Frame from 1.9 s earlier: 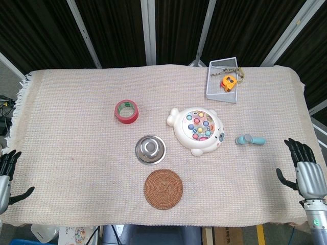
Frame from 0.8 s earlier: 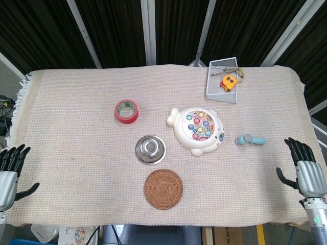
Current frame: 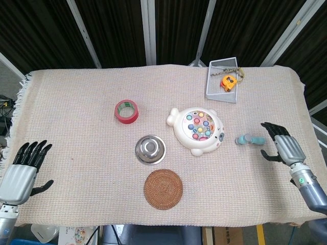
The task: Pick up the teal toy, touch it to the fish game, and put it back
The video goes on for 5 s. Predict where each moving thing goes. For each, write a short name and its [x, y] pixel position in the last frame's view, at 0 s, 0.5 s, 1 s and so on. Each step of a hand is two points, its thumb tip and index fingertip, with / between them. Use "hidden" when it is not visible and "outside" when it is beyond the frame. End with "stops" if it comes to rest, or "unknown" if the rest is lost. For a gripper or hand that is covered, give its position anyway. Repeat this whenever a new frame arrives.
teal toy hammer: [249, 140] [249, 140] [249, 140] [249, 140] [249, 140] [249, 141] [250, 140] [247, 136] [238, 131] [222, 128] [217, 130]
right robot hand: [262, 150]/[261, 124] [252, 150]/[249, 130] [249, 148]/[246, 134] [249, 145]/[245, 135] [249, 144]/[246, 135] [249, 145]/[247, 136] [250, 144]/[247, 136] [247, 139]/[246, 131] [238, 135]/[237, 127] [222, 131]/[220, 123] [218, 133]/[216, 125]

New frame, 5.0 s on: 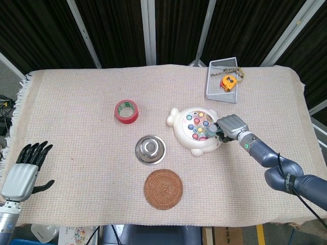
teal toy hammer: [217, 130] [217, 127] [210, 126] [209, 125] [224, 129] [237, 134] [242, 137] stops
right robot hand: [218, 133]/[216, 125] [218, 130]/[215, 122] [212, 130]/[209, 122] [211, 128]/[208, 120] [225, 132]/[222, 125] [237, 138]/[236, 130] [241, 140]/[241, 132] [244, 141]/[243, 133] stops

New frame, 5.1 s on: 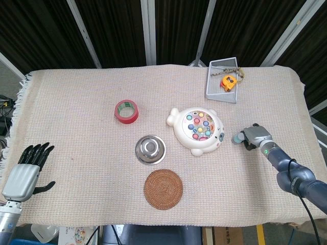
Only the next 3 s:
right robot hand: [245, 141]/[242, 132] [246, 142]/[242, 132] [246, 143]/[242, 133] [245, 141]/[238, 124] [245, 140]/[237, 122] [247, 140]/[239, 122] [248, 140]/[240, 121]

